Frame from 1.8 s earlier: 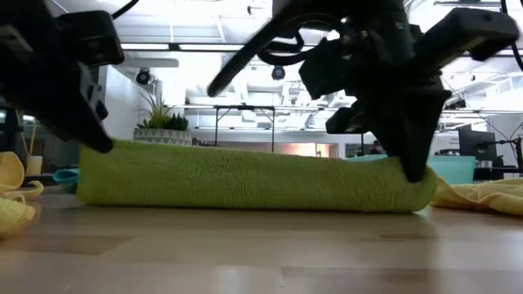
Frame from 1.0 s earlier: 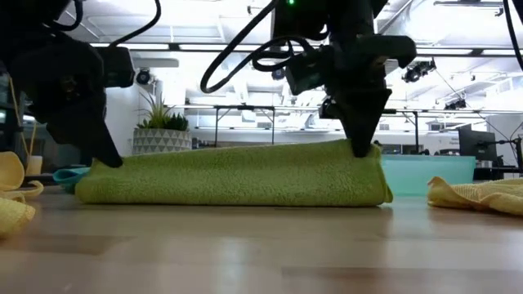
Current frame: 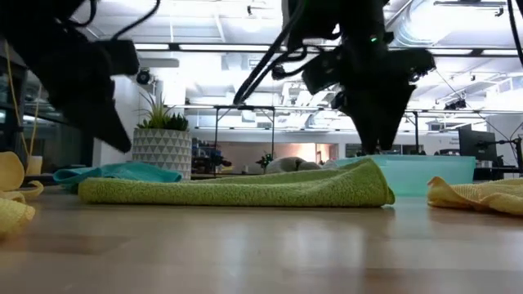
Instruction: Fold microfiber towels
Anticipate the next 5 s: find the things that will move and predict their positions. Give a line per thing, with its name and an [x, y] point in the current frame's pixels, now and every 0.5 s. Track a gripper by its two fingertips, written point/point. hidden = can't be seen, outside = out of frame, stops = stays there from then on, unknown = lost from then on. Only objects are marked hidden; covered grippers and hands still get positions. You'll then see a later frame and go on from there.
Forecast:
green microfiber towel: [244, 189] [244, 189] [246, 191] [249, 192] [250, 192] [250, 192] [250, 192] [264, 189] [298, 181] [307, 174] [275, 170]
yellow microfiber towel: [485, 196] [485, 196] [485, 196] [485, 196] [485, 196] [485, 196] [485, 196] [488, 196] [493, 195] stops
robot's left gripper: [129, 151]/[130, 149] [151, 141]/[151, 137] [159, 186]/[159, 186] [164, 196]/[164, 196] [168, 192]/[168, 192] [168, 192]/[168, 192] [167, 193]/[167, 193] [176, 186]/[176, 186] [181, 153]/[181, 153] [179, 203]/[179, 203] [188, 205]/[188, 205]
robot's right gripper: [387, 150]/[374, 152] [376, 125]/[371, 132] [351, 178]/[351, 178] [366, 178]/[366, 178] [392, 152]/[402, 163] [360, 189]/[391, 208] [351, 188]/[381, 206] [403, 198]/[404, 198] [415, 149]/[415, 149] [343, 117]/[343, 117] [254, 127]/[254, 127]

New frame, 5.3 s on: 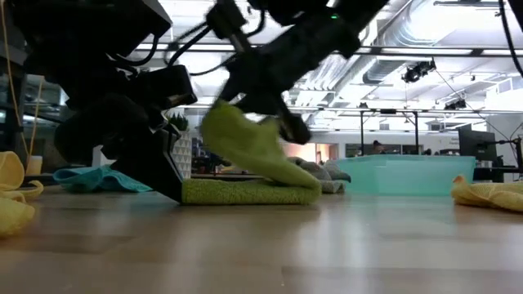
green microfiber towel: [252, 167] [249, 176] [242, 177] [241, 177] [240, 180] [239, 185] [225, 183] [222, 183] [222, 183] [231, 180] [270, 159]
robot's left gripper: [188, 205]/[188, 205] [187, 205]/[187, 205] [164, 171]/[164, 171] [223, 77]/[223, 76] [246, 142]/[246, 142] [200, 192]/[200, 192] [188, 162]/[188, 162] [158, 159]/[158, 159] [144, 186]/[144, 186] [179, 212]/[179, 212] [180, 208]/[180, 208]
robot's right gripper: [205, 123]/[205, 123] [201, 143]/[205, 147] [238, 93]/[254, 114] [304, 140]/[304, 141] [288, 163]/[288, 163] [300, 200]/[300, 200] [301, 168]/[301, 168] [302, 159]/[311, 170] [271, 172]/[298, 206] [262, 172]/[291, 207] [278, 193]/[284, 199]

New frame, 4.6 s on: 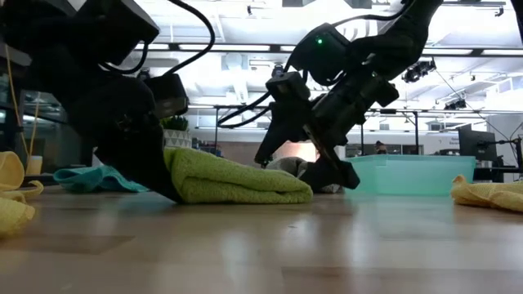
green microfiber towel: [234, 180] [279, 154] [324, 128] [361, 112] [371, 136] [381, 159] [355, 147] [320, 127] [332, 146] [303, 130] [325, 146]
robot's left gripper: [181, 212]/[181, 212] [174, 200]/[174, 200] [176, 73]/[176, 73] [182, 46]/[182, 46] stops
robot's right gripper: [260, 170]/[289, 205] [282, 193]/[284, 195] [327, 85]/[328, 85] [390, 99]/[390, 99] [394, 135]/[394, 135] [384, 152]/[384, 152] [376, 147]/[376, 147] [330, 92]/[330, 92] [344, 138]/[344, 138] [316, 109]/[316, 109] [340, 141]/[340, 141]

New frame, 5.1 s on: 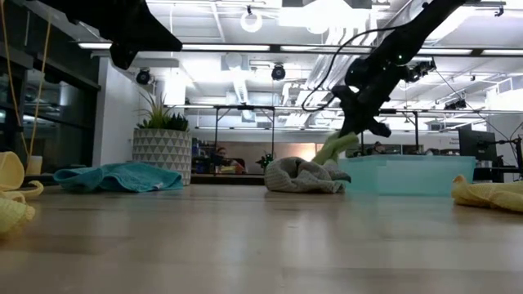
green microfiber towel: [333, 152] [317, 146] [315, 153] [338, 152] [362, 154] [379, 154] [387, 154] [395, 158] hidden hidden hidden
teal plastic bin: [405, 175] [405, 175] [405, 175] [408, 175] [421, 175] [431, 175] stops
robot's right gripper: [342, 140]/[342, 140] [320, 125]/[320, 125] [326, 142]/[326, 142] [354, 139]/[354, 139] [381, 147]/[381, 147] [407, 151]/[407, 151] [409, 151]/[409, 151] [414, 153]/[414, 153] [422, 160]/[422, 160] [427, 163]/[427, 163] [421, 164]/[433, 160]

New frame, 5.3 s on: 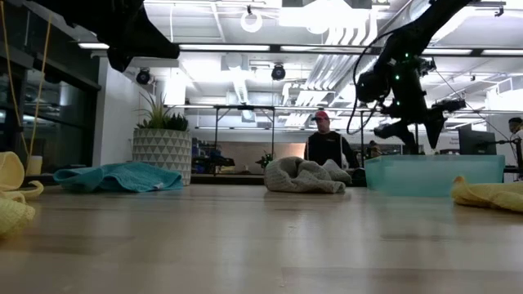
yellow microfiber towel: [497, 195] [497, 195] [497, 195] [497, 195] [497, 195] [497, 196] [451, 187] [338, 163] [269, 153] [279, 158] [323, 166]
robot's left gripper: [179, 56]/[179, 56] [179, 56]/[179, 56] [180, 56]/[180, 56] [180, 55]/[180, 55] [179, 57]/[179, 54] [179, 57]/[179, 54] [178, 58]/[179, 55] [179, 56]/[180, 53] [182, 60]/[183, 57] [197, 102]/[200, 99] [231, 120]/[231, 109]
robot's right gripper: [417, 156]/[434, 149] [381, 144]/[388, 144] [323, 81]/[323, 82] [346, 72]/[348, 79] [520, 148]/outside [520, 205]/outside [489, 196]/[493, 197] [331, 97]/[331, 97] [273, 53]/[273, 53] [292, 50]/[292, 50] [423, 55]/[423, 55]

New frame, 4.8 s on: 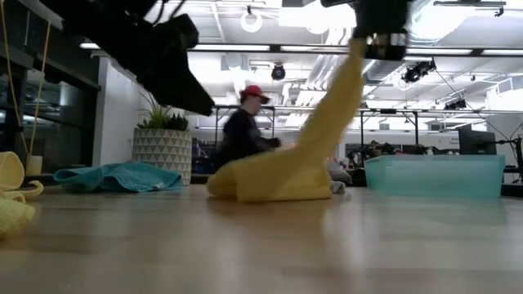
yellow microfiber towel: [296, 157] [364, 180] [363, 180] [361, 180] [359, 179] [353, 174] [330, 150] [306, 126] [287, 106] [282, 107] [253, 113]
robot's left gripper: [212, 114]/[214, 107] [253, 149]/[255, 140] [279, 155]/[289, 146] [274, 182]/[285, 163] [286, 169]/[293, 153] [290, 155]/[290, 155] [259, 29]/[259, 29] [220, 15]/[220, 15] [206, 36]/[206, 36] [210, 36]/[210, 36] [202, 25]/[202, 25]
robot's right gripper: [356, 41]/[356, 41] [465, 108]/[465, 108] [460, 112]/[460, 112] [451, 113]/[451, 113] [451, 113]/[451, 113] [464, 114]/[464, 114] [385, 59]/[385, 59] [356, 28]/[356, 28] [388, 27]/[388, 27] [366, 47]/[366, 47] [360, 12]/[360, 12]

